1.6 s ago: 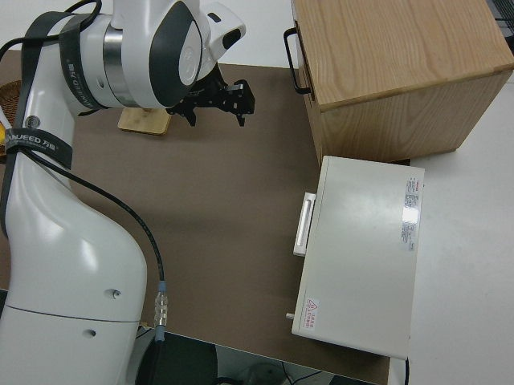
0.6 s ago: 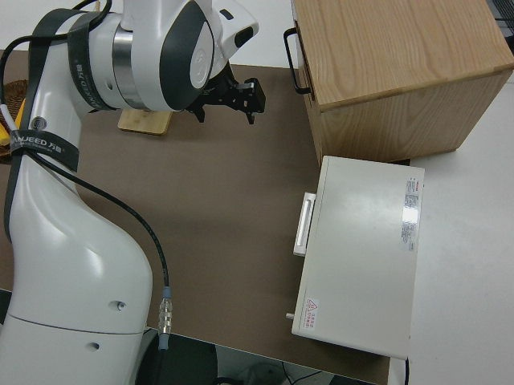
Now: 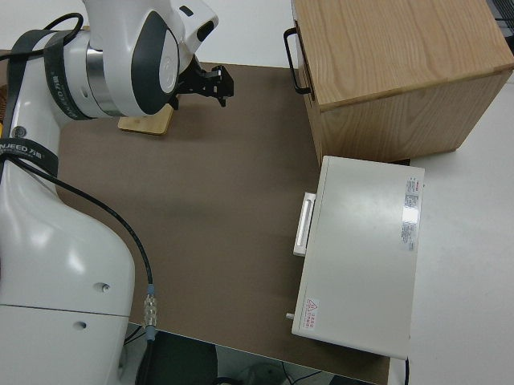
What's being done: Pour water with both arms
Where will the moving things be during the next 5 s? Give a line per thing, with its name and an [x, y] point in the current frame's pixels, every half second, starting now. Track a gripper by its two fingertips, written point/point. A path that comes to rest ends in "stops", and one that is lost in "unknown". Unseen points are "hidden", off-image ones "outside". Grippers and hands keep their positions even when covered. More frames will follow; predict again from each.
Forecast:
right gripper: [176, 109]/[223, 107] [147, 104]/[188, 91] [123, 100]/[157, 78] [127, 96]/[157, 76] [128, 92]/[156, 73] [129, 87]/[156, 68] [131, 83]/[159, 66] [135, 81]/[161, 64] [138, 80]/[157, 68] [140, 79]/[154, 71] [142, 79]/[153, 73]

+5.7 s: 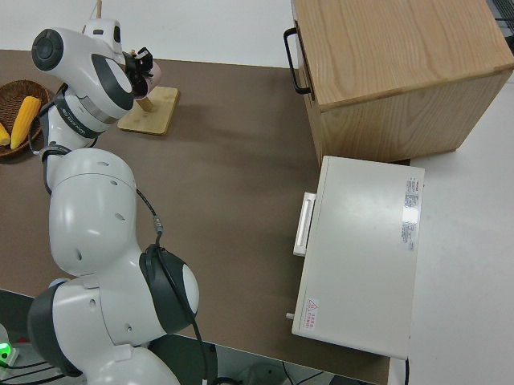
pink mug: [142, 80] [139, 81] [139, 81] [140, 81] [139, 80] [138, 79] [143, 77] [151, 76] [162, 76] [174, 76] [190, 82]
right gripper: [145, 79]/[152, 75] [146, 78]/[153, 75] [146, 78]/[153, 75] [146, 78]/[153, 75] [146, 77]/[152, 74] [145, 75]/[152, 72] [149, 73]/[156, 69] [158, 72]/[164, 68] [168, 72]/[175, 69] [179, 72]/[186, 69] [196, 77]/[202, 74]

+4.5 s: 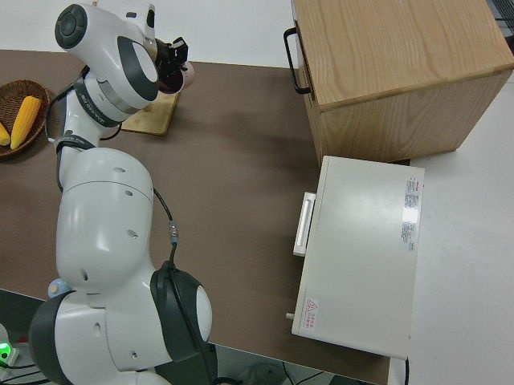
pink mug: [174, 76] [192, 82] [162, 100] [130, 118] [97, 126] [68, 128] [53, 145] [41, 161] [36, 169] [39, 171] [41, 172]
right gripper: [180, 72]/[186, 69] [197, 77]/[204, 74] [168, 99]/[174, 98] [136, 122]/[141, 124] [101, 133]/[106, 137] [69, 138]/[74, 142] [54, 154]/[59, 158] [42, 168]/[46, 172] [37, 176]/[41, 181] [34, 173]/[44, 184] [32, 171]/[47, 188]

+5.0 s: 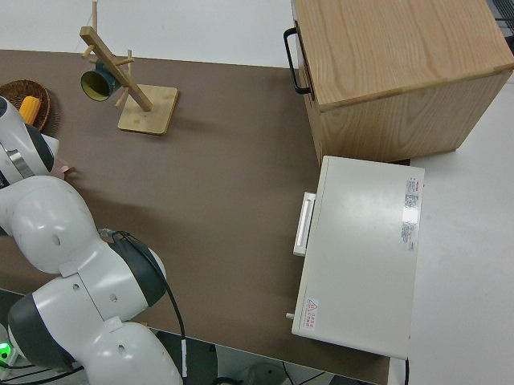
right gripper: [32, 171]/[47, 188] [26, 165]/[53, 179] [66, 150]/[98, 155] [109, 136]/[147, 132] [151, 137]/[192, 138] [193, 138]/[238, 144] [203, 131]/[249, 136] [206, 127]/[253, 129] [202, 126]/[250, 127] stops

